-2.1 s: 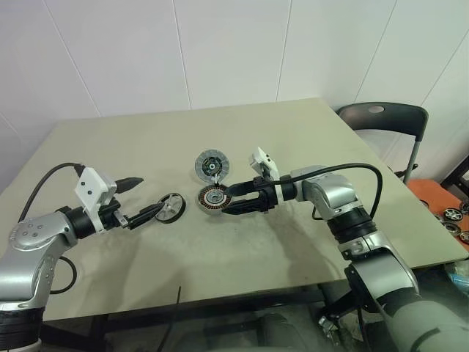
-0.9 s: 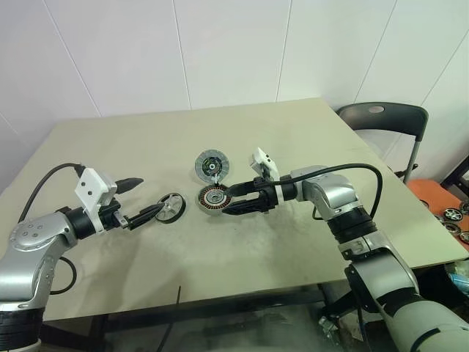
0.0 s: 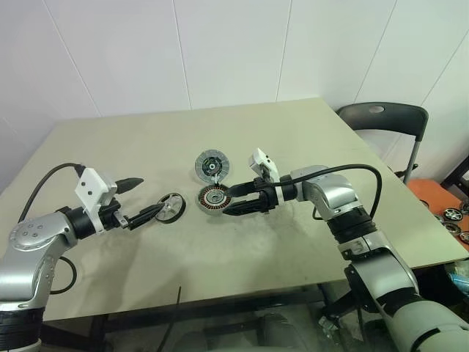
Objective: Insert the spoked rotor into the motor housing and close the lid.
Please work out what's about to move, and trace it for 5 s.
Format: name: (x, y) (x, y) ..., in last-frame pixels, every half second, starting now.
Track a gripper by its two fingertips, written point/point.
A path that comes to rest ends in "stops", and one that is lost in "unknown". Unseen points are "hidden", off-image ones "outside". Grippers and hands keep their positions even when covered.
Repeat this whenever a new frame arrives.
blue aerosol spray can: hidden hidden hidden (201, 98) (70, 175) (11, 175) (40, 139) (22, 210) (343, 65) hidden hidden

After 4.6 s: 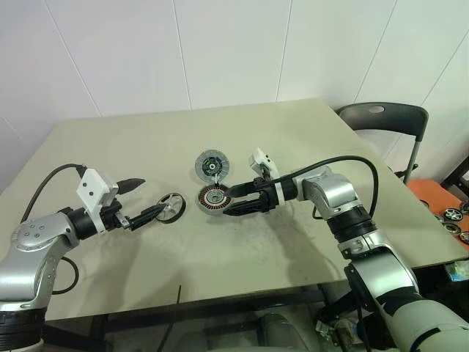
left gripper: (145, 180)/(166, 204) (145, 181)/(166, 205) (145, 181)/(166, 205) (145, 182)/(166, 205) (147, 180)/(169, 204) (168, 196)/(186, 217) (161, 194)/(181, 214) (165, 188)/(186, 209) (155, 186)/(176, 208) (141, 188)/(166, 208) (155, 181)/(176, 204)
right gripper: (224, 194)/(222, 212) (224, 194)/(222, 213) (224, 194)/(223, 213) (224, 194)/(223, 213) (226, 194)/(224, 212) (229, 195)/(225, 212) (225, 195)/(221, 212) (224, 201)/(219, 218) (215, 200)/(211, 219) (210, 188)/(207, 205) (225, 187)/(221, 203)

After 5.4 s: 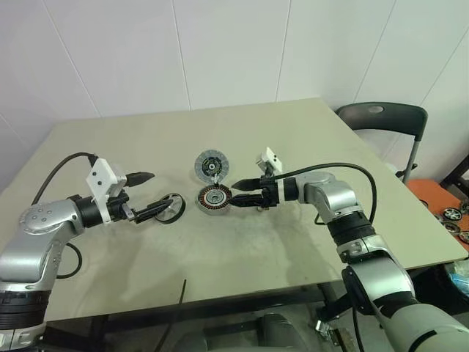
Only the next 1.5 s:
left gripper: (155, 175)/(173, 199) (160, 185)/(178, 210) (161, 185)/(178, 211) (154, 190)/(172, 215)
right gripper: (231, 186)/(227, 201) (239, 186)/(234, 202) (240, 186)/(236, 203) (243, 186)/(237, 201)

